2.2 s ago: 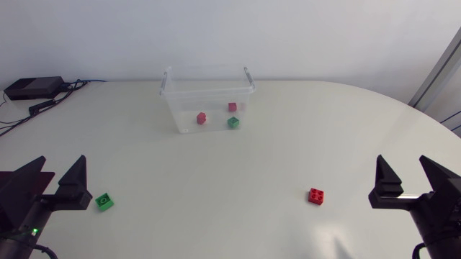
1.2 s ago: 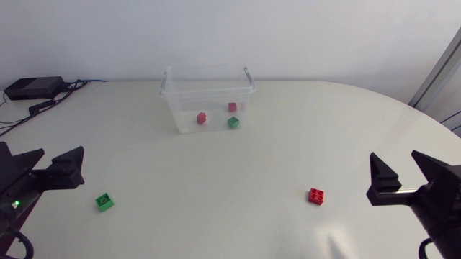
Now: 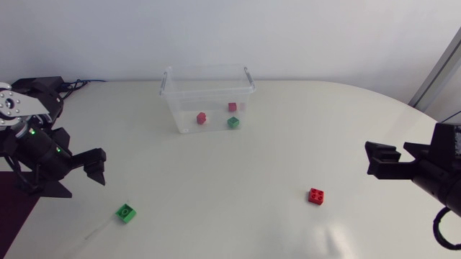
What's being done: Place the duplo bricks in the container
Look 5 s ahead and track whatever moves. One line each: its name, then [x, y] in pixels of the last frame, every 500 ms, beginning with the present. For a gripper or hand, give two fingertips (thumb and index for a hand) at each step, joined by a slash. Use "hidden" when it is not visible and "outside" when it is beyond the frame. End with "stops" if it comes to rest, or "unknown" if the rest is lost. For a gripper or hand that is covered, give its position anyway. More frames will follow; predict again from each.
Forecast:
green duplo brick: [126, 214] [118, 200] [109, 186] [100, 174] [99, 173] [140, 192] [171, 221] [174, 227] [174, 227] [174, 227] hidden
clear plastic stick: [94, 233] [85, 224] [76, 216] [54, 204] [60, 203] [98, 212] [103, 225] hidden hidden hidden hidden
human hand: outside outside outside [29, 241]/[41, 233] [34, 232]/[41, 233] [61, 234]/[67, 230] [54, 238]/[60, 231] outside outside outside outside
robot's left gripper: [73, 199]/[109, 187] [94, 193]/[125, 198] [98, 188]/[119, 209] [87, 175]/[106, 197] [65, 161]/[91, 171] [76, 156]/[101, 162] [115, 169]/[133, 185] [133, 188]/[143, 218] [154, 197]/[165, 228] [161, 212]/[171, 244] [170, 217]/[178, 240]
robot's right gripper: [360, 148]/[400, 149] [351, 159]/[390, 159] [344, 161]/[381, 156] [339, 171]/[374, 157] [332, 166]/[365, 150] [329, 168]/[361, 152] [327, 171]/[359, 155] [326, 173]/[356, 156] [325, 175]/[356, 159] [309, 188]/[333, 169] [313, 203]/[329, 183]

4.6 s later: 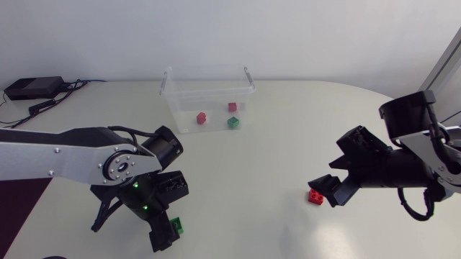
green duplo brick: [174, 227] hidden hidden hidden [184, 90] [189, 101] [194, 112] stops
red duplo brick: [316, 196] [316, 196] [316, 195] [313, 182] [309, 170] [286, 131] [263, 91] [254, 87] [244, 82] [235, 77] [223, 112]
robot's left gripper: [162, 213]/[173, 245] [172, 218]/[178, 239] [171, 213]/[175, 224] [173, 150]/[180, 158] [178, 90]/[187, 94] [180, 75]/[189, 77] [165, 65]/[190, 70] [122, 46]/[157, 50] [102, 76]/[140, 83] [89, 98]/[129, 108] [63, 113]/[106, 123]
robot's right gripper: [306, 189]/[328, 169] [314, 208]/[327, 187] [314, 203]/[320, 191] [318, 201]/[322, 192] [307, 179]/[312, 169] [284, 136]/[290, 128] [261, 98]/[267, 92] [245, 74]/[252, 70] [232, 67]/[239, 63] [225, 77]/[239, 69] [247, 59]/[274, 46]

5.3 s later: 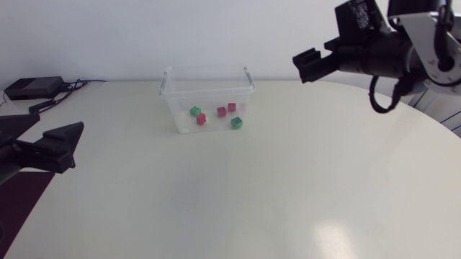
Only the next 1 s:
robot's left gripper: [42, 121]/[88, 130] [27, 135]/[76, 143] [29, 144]/[78, 151]
robot's right gripper: [292, 66]/[326, 52] [358, 92]/[404, 78] [372, 129]/[420, 118]

